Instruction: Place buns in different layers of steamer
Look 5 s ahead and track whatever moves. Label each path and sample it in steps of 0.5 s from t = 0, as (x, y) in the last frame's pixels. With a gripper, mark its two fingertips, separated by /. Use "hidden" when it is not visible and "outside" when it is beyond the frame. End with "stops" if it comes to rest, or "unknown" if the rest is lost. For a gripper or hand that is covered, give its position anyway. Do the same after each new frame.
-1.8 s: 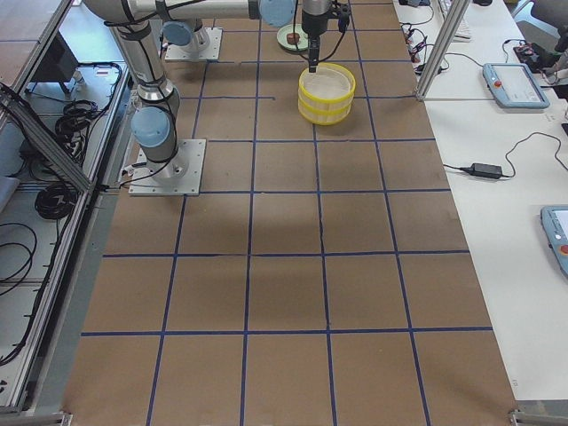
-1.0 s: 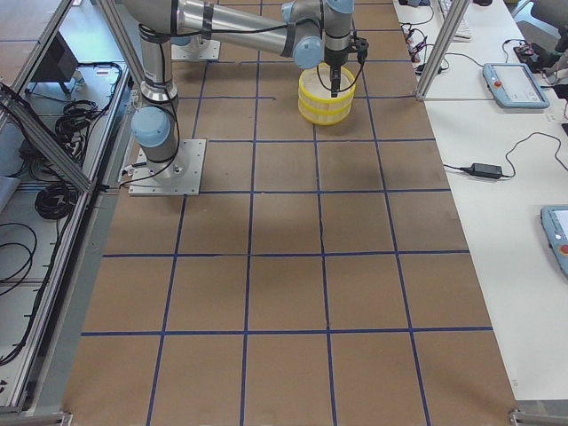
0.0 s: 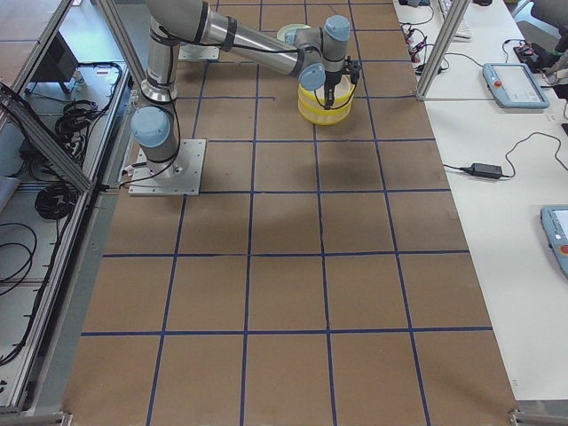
yellow steamer layer: (326, 87) (326, 86) (326, 84) (326, 89) (328, 102) (328, 106) (327, 109) (326, 109) (325, 107) (324, 102) (323, 97)
robot's left gripper: outside/(289, 0) outside/(289, 1) outside outside (298, 0)/(299, 9) (300, 13)/(301, 21) (305, 22)/(305, 30) (307, 26)/(307, 35) (305, 28)/(305, 35) (305, 30)/(305, 33) (312, 26)/(312, 27)
robot's right gripper: (326, 101)/(327, 109) (326, 104)/(326, 106) (327, 99)/(327, 100) (329, 105)/(330, 106) (332, 120)/(332, 121) (332, 124)/(332, 126) (331, 124)/(331, 126) (329, 126)/(330, 127) (330, 126)/(330, 127) (330, 125)/(330, 127) (330, 118)/(330, 120)

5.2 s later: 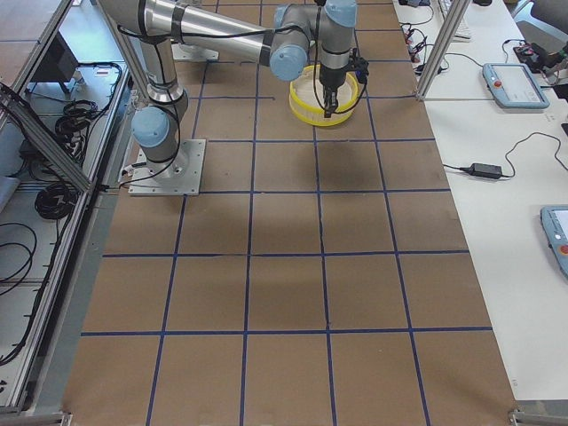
yellow steamer layer: (323, 95) (322, 98) (321, 101) (322, 102) (323, 99) (323, 89) (322, 84) (321, 80) stops
robot's left gripper: (317, 28)/(318, 29) (328, 51)/(329, 51) (323, 73)/(324, 74) (324, 77)/(330, 80) (328, 56)/(336, 61) (319, 32)/(325, 41) (307, 27)/(310, 36) (296, 30)/(299, 39) (292, 34)/(295, 42) (293, 37)/(294, 40) (301, 26)/(302, 26)
robot's right gripper: (328, 115)/(328, 117) (327, 118)/(327, 119) (327, 122)/(327, 124) (327, 123)/(327, 124) (327, 120)/(327, 121) (325, 102)/(325, 103) (323, 95)/(323, 96) stops

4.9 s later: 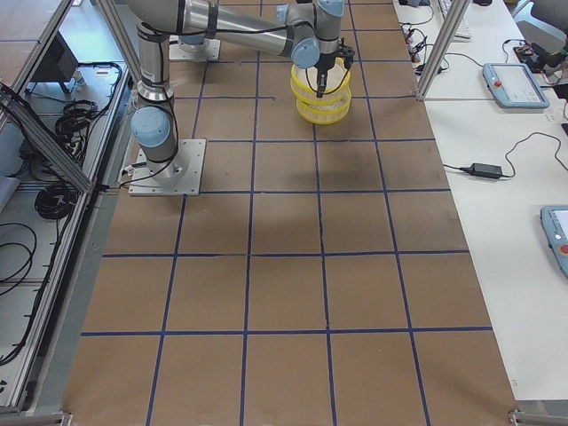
robot's left gripper: (299, 29)/(299, 30) (312, 16)/(312, 17) (316, 18)/(317, 19) stops

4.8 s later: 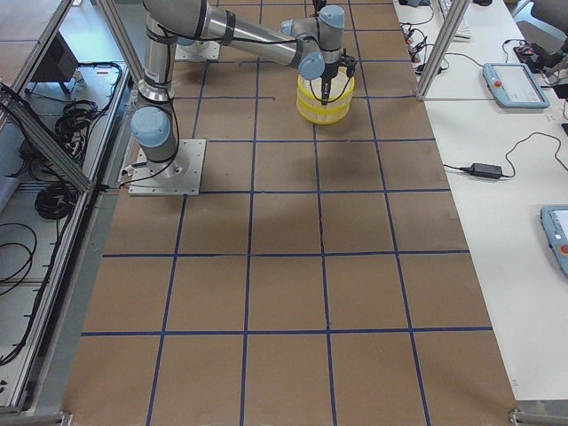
brown bun: hidden hidden hidden hidden hidden (325, 74) (325, 76) (325, 81) (326, 85) stops
robot's left gripper: (316, 19)/(317, 19) (316, 19)/(317, 19) (320, 17)/(320, 18) (321, 28)/(322, 29) (320, 60)/(322, 60) (321, 71)/(326, 74) (320, 65)/(328, 70) (320, 57)/(329, 63) (313, 9)/(321, 14) outside outside
robot's right gripper: (324, 103)/(324, 104) (324, 102)/(324, 104) (328, 86)/(328, 97) (315, 64)/(314, 81) (309, 57)/(308, 75) (307, 56)/(307, 74) (308, 55)/(307, 74) (308, 55)/(308, 74) (308, 54)/(308, 72) stops

